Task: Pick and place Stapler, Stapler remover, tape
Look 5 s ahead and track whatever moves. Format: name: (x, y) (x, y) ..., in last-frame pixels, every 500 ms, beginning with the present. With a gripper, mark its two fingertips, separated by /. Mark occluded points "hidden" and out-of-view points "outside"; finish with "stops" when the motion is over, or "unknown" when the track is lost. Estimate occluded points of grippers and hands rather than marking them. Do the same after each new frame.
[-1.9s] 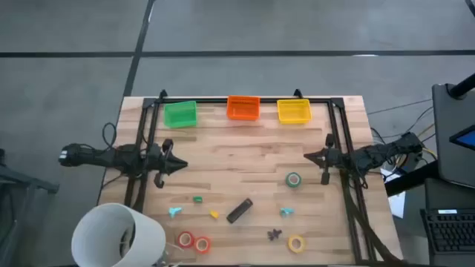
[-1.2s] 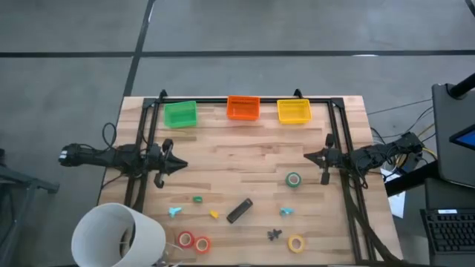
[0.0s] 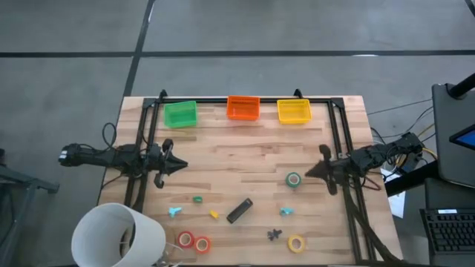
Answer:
green tape roll: (293, 179) (293, 179) (293, 179) (293, 179) (293, 179) (293, 179) (293, 179) (293, 175) (292, 169) (291, 163) (289, 155)
robot's right gripper: (305, 176)/(305, 176) (311, 174)/(311, 174) (298, 169)/(298, 169) (286, 172)/(287, 171) (293, 171)/(297, 166) (295, 174)/(298, 170) (295, 177)/(298, 173) (295, 174)/(296, 172) (293, 164)/(295, 162) (293, 158)/(294, 156) (292, 155)/(293, 153)

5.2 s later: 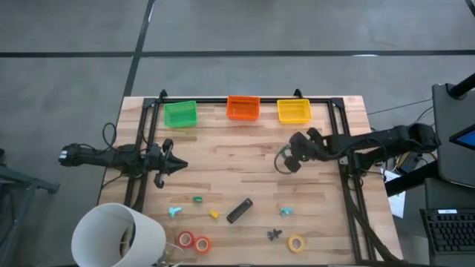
green tape roll: (288, 152) (293, 125) (300, 109) (300, 111) (300, 112) (299, 112) hidden hidden (299, 112) stops
robot's right gripper: (290, 148)/(291, 146) (298, 119)/(299, 118) (303, 106)/(305, 105) (302, 110)/(304, 109) (302, 110)/(304, 109) (302, 108)/(307, 105) (294, 116)/(300, 112) (282, 138)/(286, 132) (281, 179)/(282, 171) (296, 213)/(296, 205) (298, 232)/(299, 224)

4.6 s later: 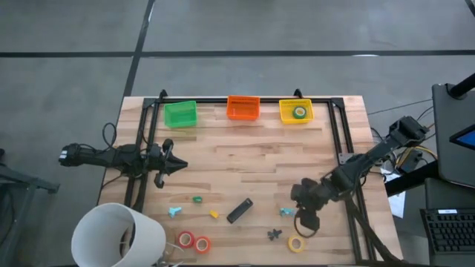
yellow tape roll: (296, 243) (296, 243) (296, 243) (296, 243) (296, 243) (295, 240) (292, 208) (294, 156) (300, 113) (301, 103) (301, 105)
robot's right gripper: (297, 216)/(298, 208) (300, 235)/(300, 226) (300, 237)/(301, 228) (296, 240)/(297, 231) (295, 239)/(296, 232) (295, 235)/(295, 234) (294, 213)/(294, 212) (297, 143)/(298, 142) (305, 109)/(306, 109) (303, 106)/(304, 106) (302, 104)/(303, 104)

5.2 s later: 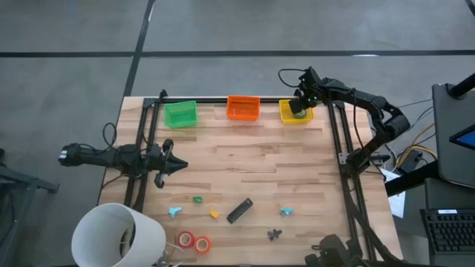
robot's right gripper: (303, 105)/(305, 105) (304, 108)/(306, 107) (303, 108)/(306, 107) (305, 107)/(310, 104) (301, 107)/(308, 103) (289, 113)/(295, 109) (280, 141)/(283, 135) (288, 180)/(288, 174) (285, 197)/(285, 192) (286, 206)/(285, 202) (285, 208)/(285, 203)

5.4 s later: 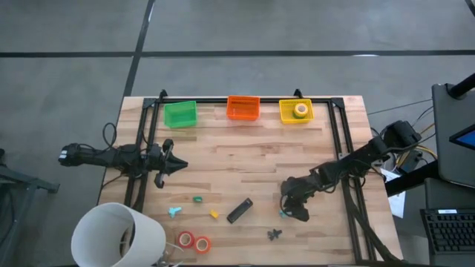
small blue stapler: (286, 213) (286, 213) (280, 205) (267, 178) (255, 142) (249, 118) (249, 109) stops
robot's right gripper: (285, 211)/(284, 207) (285, 210)/(285, 210) (279, 206)/(279, 206) (265, 181)/(265, 181) (253, 141)/(254, 141) (243, 119)/(243, 119) (249, 105)/(249, 105) (249, 107)/(249, 107) (250, 110)/(250, 110) (249, 108)/(252, 104) (253, 130)/(255, 124)

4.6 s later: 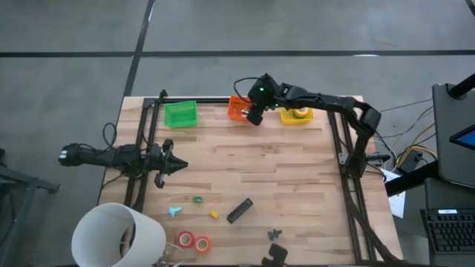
black staple remover: (275, 234) (275, 234) (275, 234) (275, 234) (275, 234) (275, 234) (273, 233) (271, 232) (269, 227) (261, 206) (249, 157)
robot's right gripper: (249, 108)/(252, 103) (255, 138)/(255, 133) (268, 196)/(266, 191) (274, 218)/(272, 214) (274, 229)/(273, 226) (275, 233)/(273, 229) (273, 234)/(272, 232) (274, 234)/(274, 234) (269, 225)/(269, 225) (263, 206)/(263, 206) (251, 159)/(251, 159)

